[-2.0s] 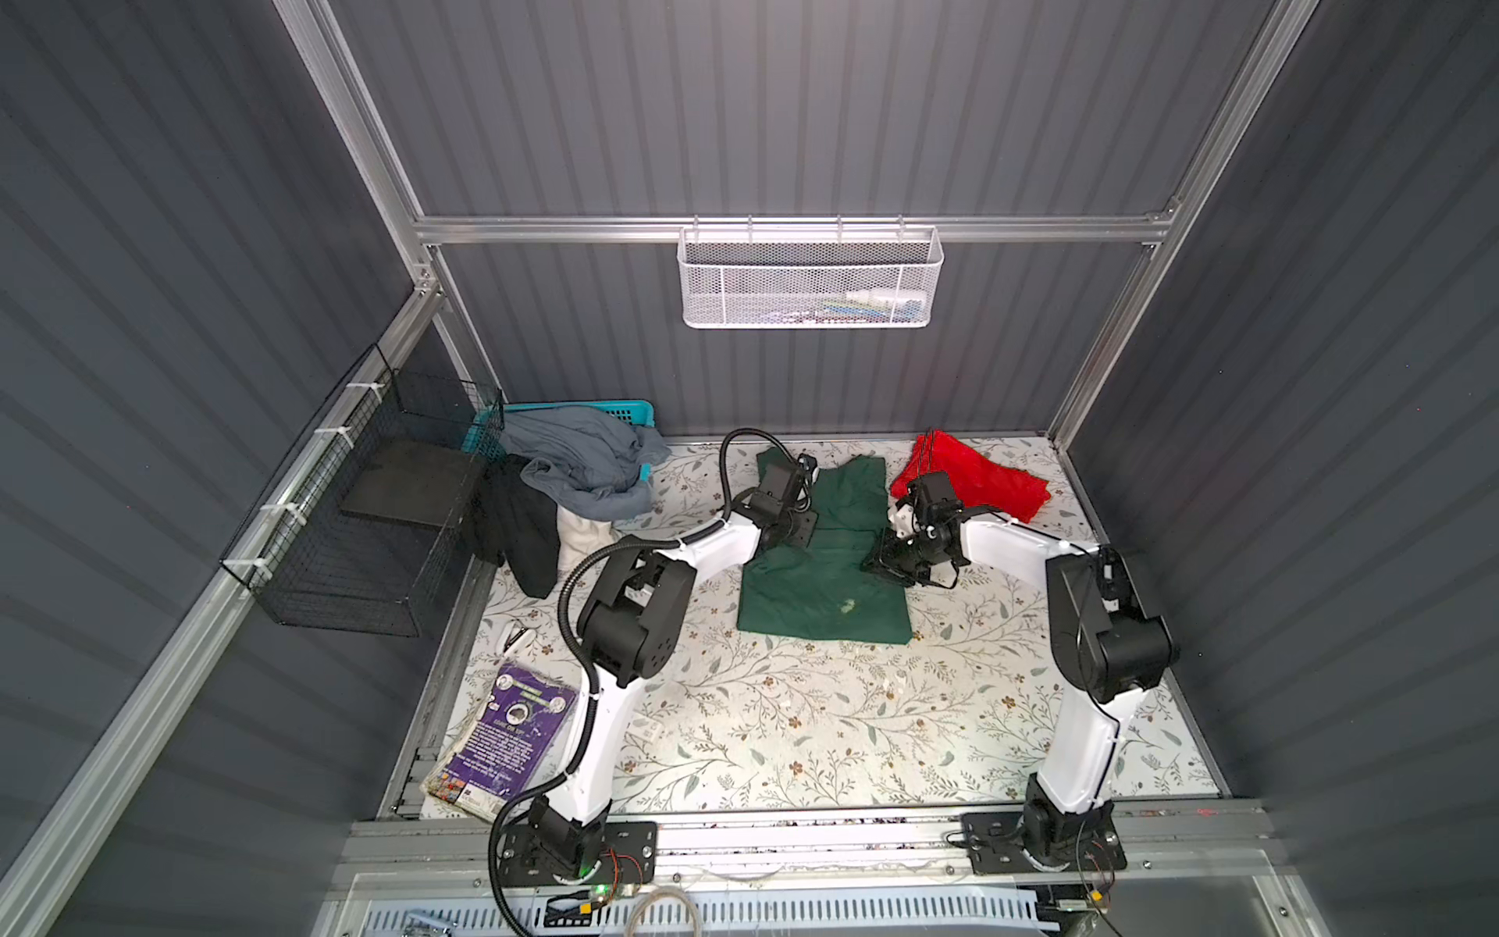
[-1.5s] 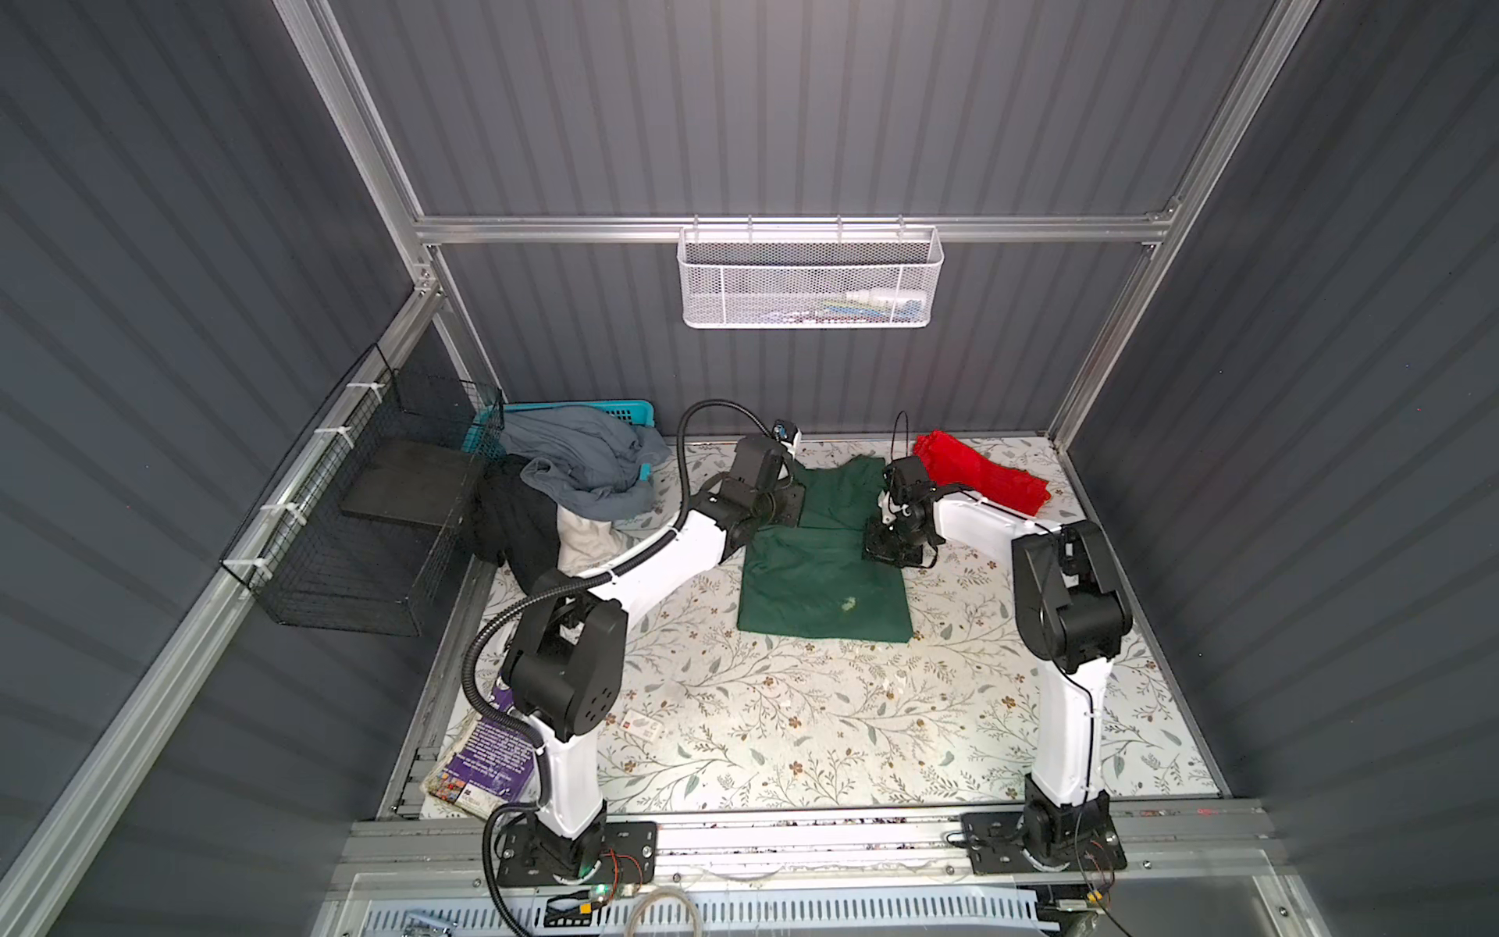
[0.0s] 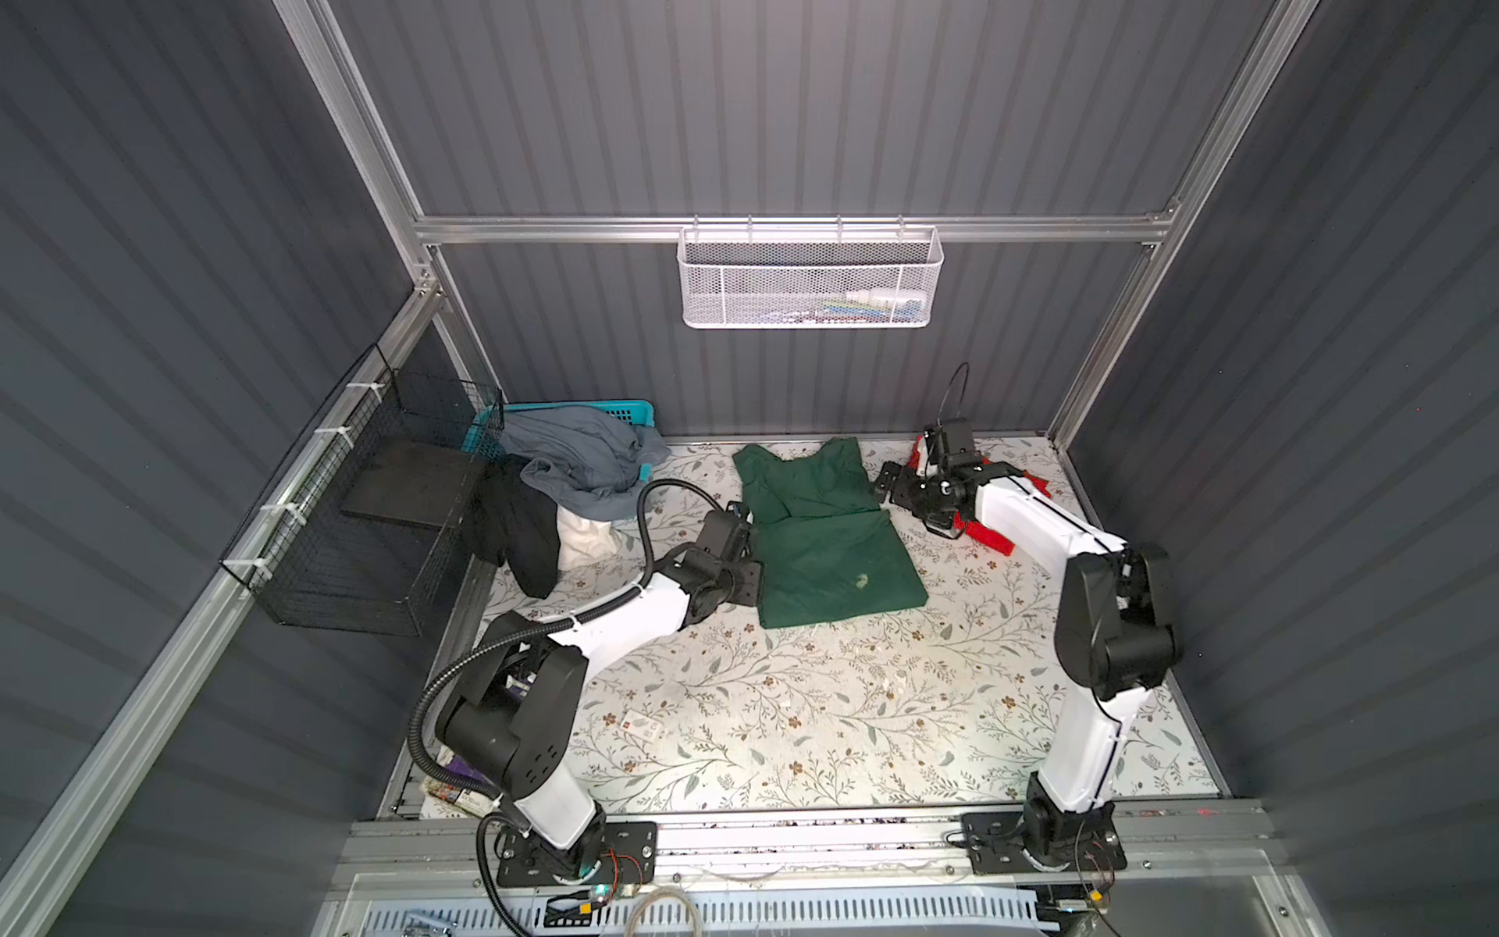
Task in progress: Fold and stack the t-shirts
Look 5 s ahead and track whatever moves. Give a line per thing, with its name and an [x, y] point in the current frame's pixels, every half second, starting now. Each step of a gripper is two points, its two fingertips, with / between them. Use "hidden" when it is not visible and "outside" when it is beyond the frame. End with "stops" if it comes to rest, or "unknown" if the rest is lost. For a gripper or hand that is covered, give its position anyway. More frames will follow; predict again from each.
dark green t-shirt: [827, 539] [827, 539] [827, 539] [827, 539] [827, 540] [827, 546] [827, 554] [824, 565] [822, 573] [822, 569] [822, 558]
robot's left gripper: [730, 571]/[762, 577] [745, 603]/[777, 603] [746, 619]/[775, 616] [756, 618]/[772, 616] [763, 613]/[763, 613] [755, 609]/[755, 609] [756, 608]/[757, 608] [753, 613]/[753, 613] [746, 620]/[747, 620] [749, 607]/[750, 607] [747, 584]/[748, 584]
robot's right gripper: [872, 491]/[916, 508] [894, 590]/[938, 607] [896, 583]/[925, 594] [895, 585]/[909, 591] [898, 595]/[899, 596] [902, 605]/[903, 606] [902, 602]/[903, 603] [896, 605]/[897, 605] [896, 613]/[896, 613] [884, 607]/[886, 607] [883, 586]/[884, 586]

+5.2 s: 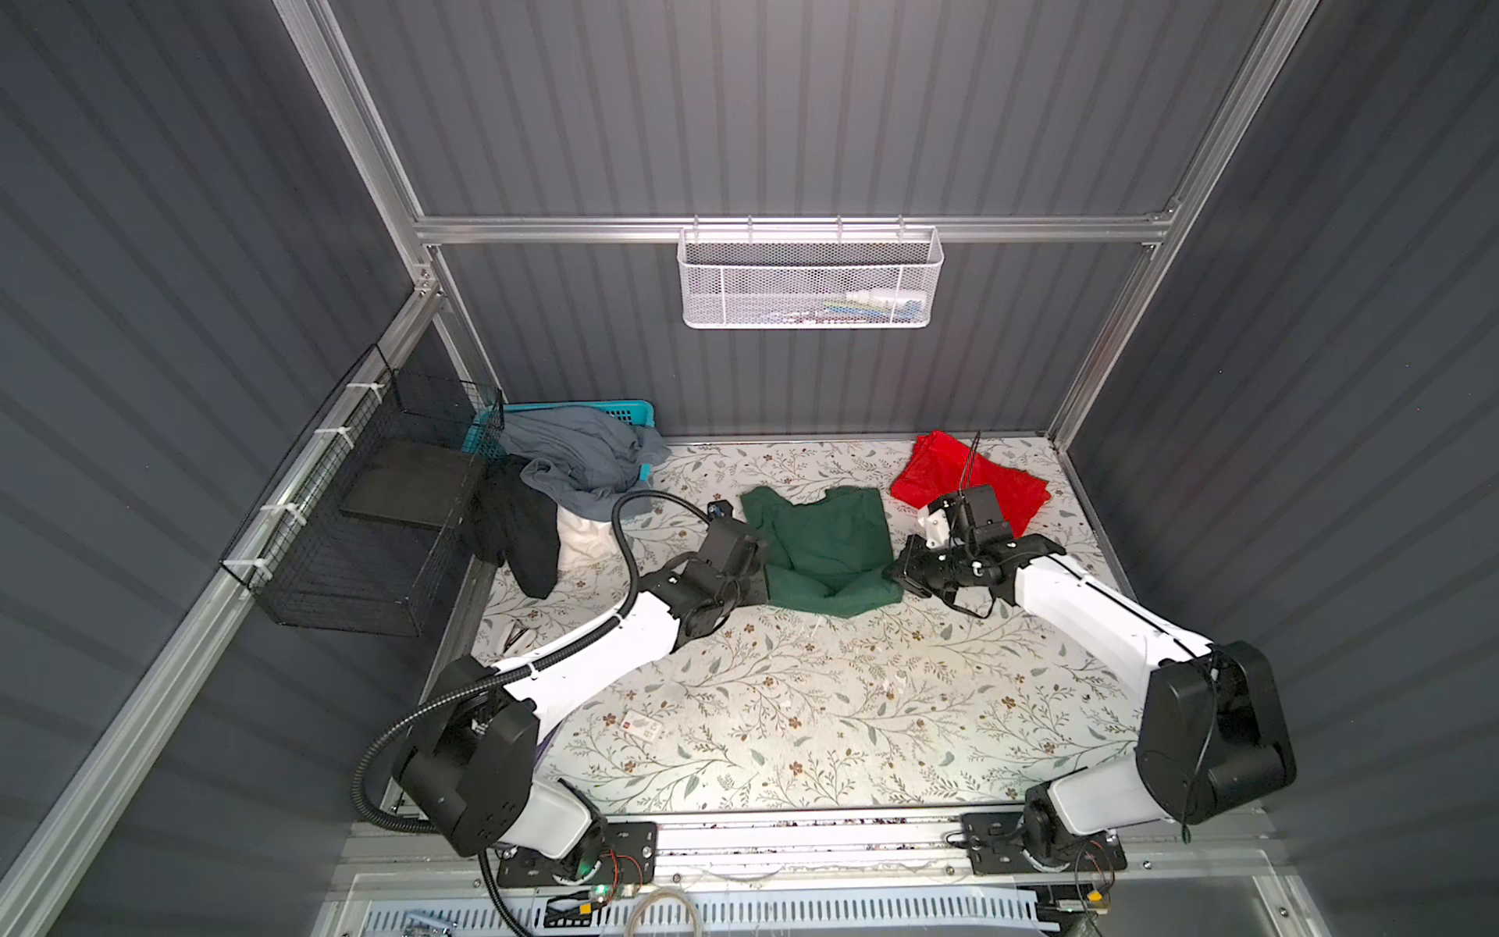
robot's left gripper: [748, 570]/[749, 570] [747, 528]/[748, 528] [745, 518]/[745, 518] [750, 503]/[750, 502] [720, 495]/[766, 488] [715, 491]/[767, 485] [732, 538]/[779, 535] [723, 539]/[771, 538] [705, 535]/[754, 532] [716, 506]/[765, 501] [710, 516]/[757, 511]
robot's right gripper: [885, 574]/[886, 574] [882, 525]/[883, 526] [882, 512]/[883, 512] [880, 496]/[881, 496] [867, 475]/[898, 501] [884, 470]/[918, 494] [851, 512]/[879, 524] [869, 513]/[891, 520] [883, 519]/[912, 525] [878, 519]/[918, 536] [878, 555]/[916, 569]

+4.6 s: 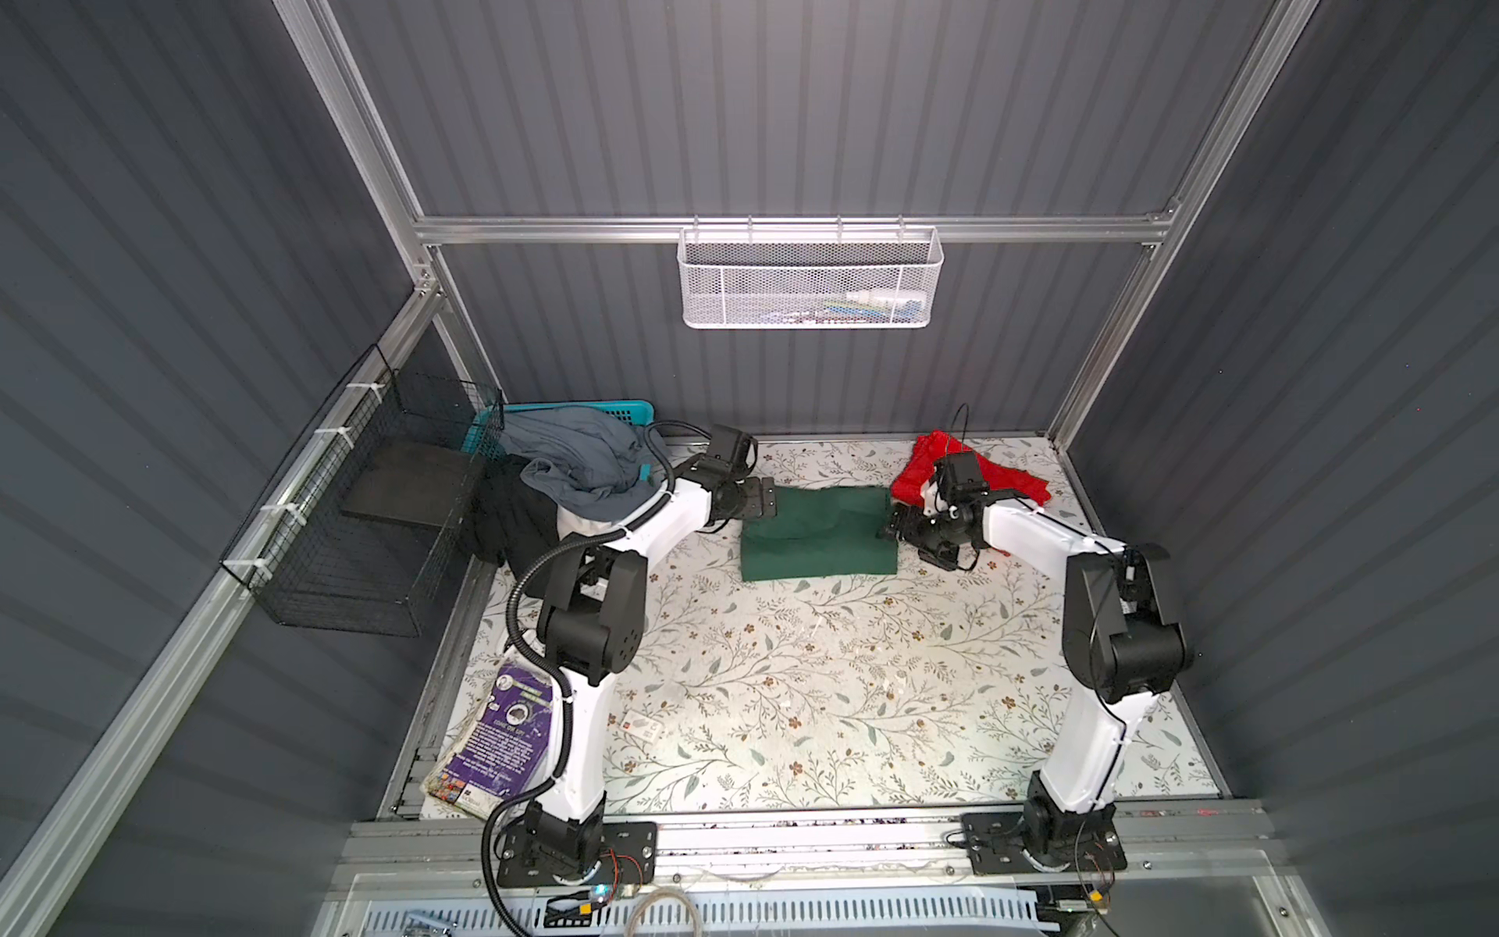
dark green t-shirt: [817, 532] [817, 532] [817, 532] [817, 532] [817, 532] [817, 532] [819, 526] [836, 509] [862, 486] [898, 468] [920, 462]
robot's left gripper: [719, 504]/[767, 499] [706, 519]/[752, 512] [697, 516]/[743, 508] [681, 508]/[730, 495] [684, 518]/[732, 503] [685, 521]/[733, 506] [683, 528]/[731, 513] [683, 530]/[731, 514] [681, 544]/[728, 527] [679, 554]/[726, 537] [678, 561]/[726, 543]
robot's right gripper: [878, 536]/[918, 554] [880, 561]/[915, 573] [881, 565]/[920, 580] [877, 538]/[906, 560] [874, 527]/[895, 542] [870, 532]/[881, 540] [872, 515]/[873, 516] [884, 471]/[884, 471] [898, 435]/[898, 435] [943, 428]/[944, 428] [965, 413]/[965, 413]

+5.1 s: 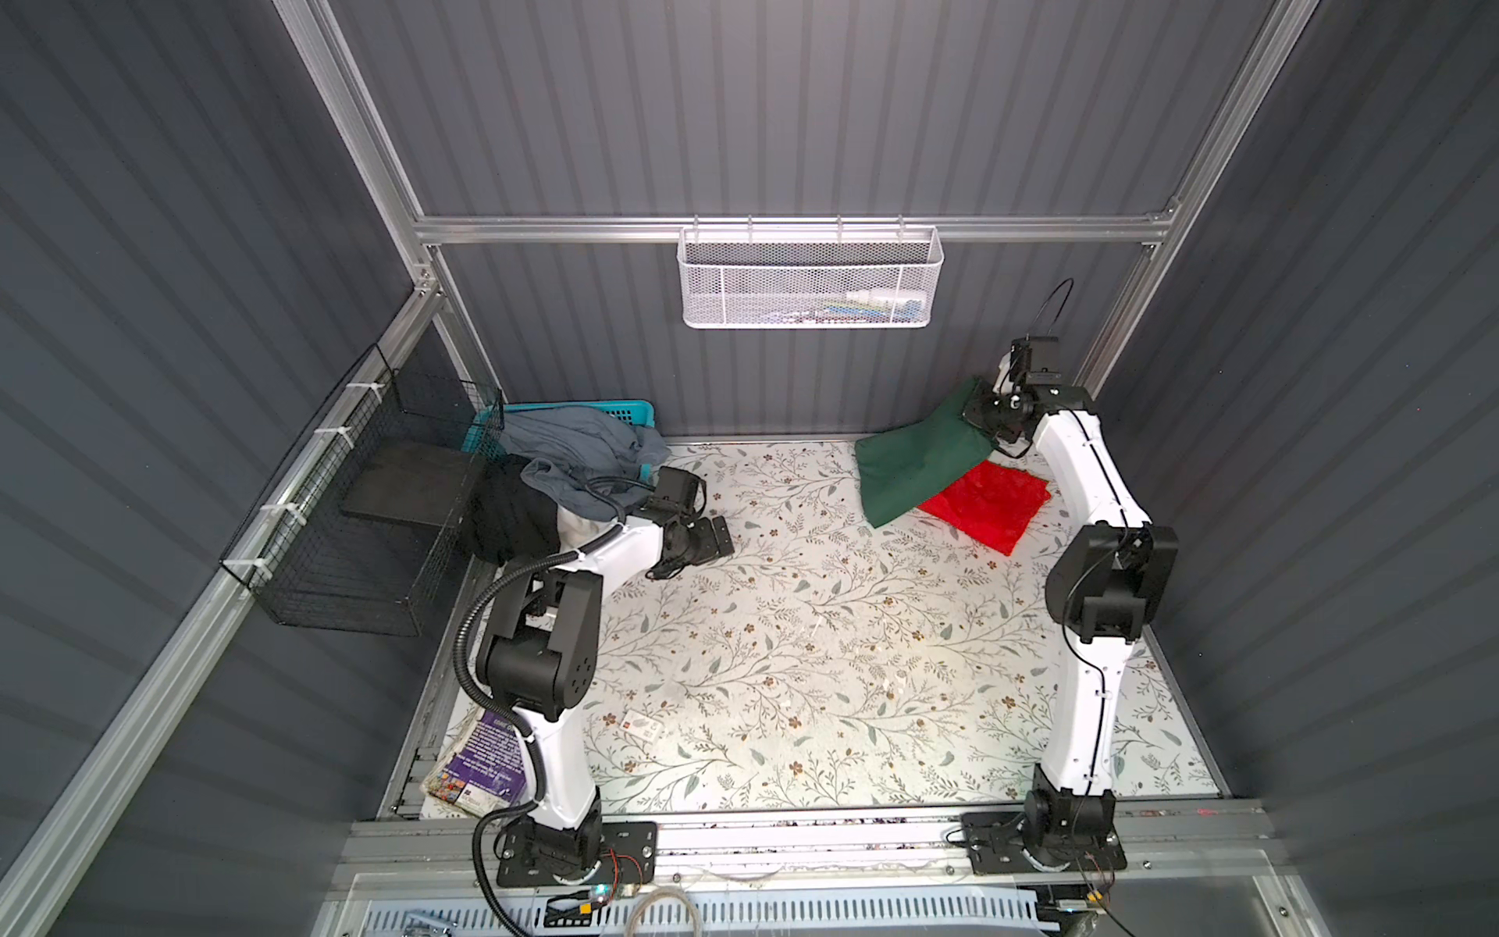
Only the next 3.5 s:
dark green t-shirt: [923, 461] [936, 468] [954, 482] [968, 497] [974, 501] stops
robot's left gripper: [678, 560]/[726, 543] [681, 561]/[728, 544] [683, 560]/[730, 543] [684, 561]/[731, 544] [681, 554]/[728, 539] [620, 512]/[677, 500] [570, 570]/[628, 563] [569, 583]/[624, 576]
robot's right gripper: [966, 412]/[967, 412] [999, 443]/[1000, 443] [1021, 471]/[1021, 472] [1044, 508]/[1045, 510] [1049, 513]/[1070, 539] [1039, 516]/[1079, 556] [1040, 546]/[1091, 579] [1012, 547]/[1067, 568]

